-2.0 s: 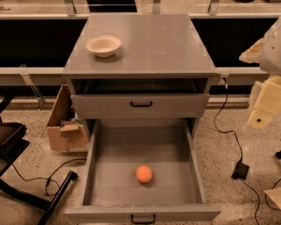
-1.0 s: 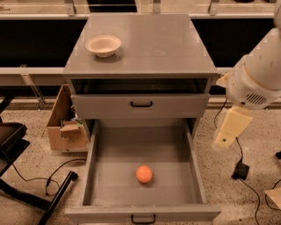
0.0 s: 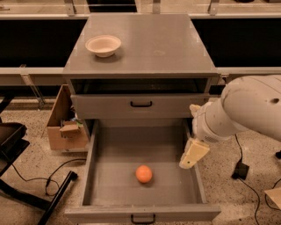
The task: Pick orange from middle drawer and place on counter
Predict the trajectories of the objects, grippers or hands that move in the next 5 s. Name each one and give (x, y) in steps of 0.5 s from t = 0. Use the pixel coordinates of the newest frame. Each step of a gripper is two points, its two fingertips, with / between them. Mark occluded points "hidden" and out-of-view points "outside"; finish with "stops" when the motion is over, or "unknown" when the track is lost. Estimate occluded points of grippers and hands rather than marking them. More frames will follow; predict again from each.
robot gripper: (182, 166)/(190, 106) (178, 170)/(186, 112) (167, 182)/(176, 130) (157, 186)/(166, 138) (147, 190)/(156, 146) (140, 192)/(149, 152) (137, 191)/(146, 153) (138, 191)/(145, 155) (139, 189)/(144, 161) (140, 187)/(144, 166) (140, 186)/(144, 166)

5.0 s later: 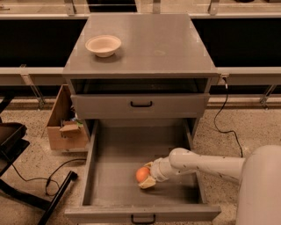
orange: (144, 175) (145, 164) (145, 152) (147, 137) (152, 112) (156, 85) (156, 60) (158, 51) (160, 48) (162, 44) (158, 39)
robot gripper: (140, 186)/(144, 166) (141, 175)/(144, 154) (141, 164)/(144, 143) (143, 150)/(146, 128) (147, 125)/(152, 102) (149, 99)/(156, 76) (147, 73)/(156, 52) (148, 62)/(158, 44) (150, 57)/(160, 42) (151, 53)/(161, 39) (147, 47)/(157, 34)

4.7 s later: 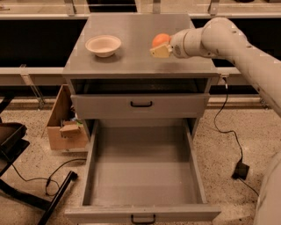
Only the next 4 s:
orange: (162, 43) (157, 37) (151, 30) (151, 38) (151, 40) (150, 39) (150, 39) (150, 37) (152, 36)
robot gripper: (151, 52)/(162, 38) (146, 45)/(155, 32) (140, 37)/(149, 26) (141, 43)/(150, 33) (141, 44)/(150, 34) (140, 45)/(150, 34) (139, 47)/(151, 33) (133, 48)/(154, 31) (132, 45)/(154, 30)

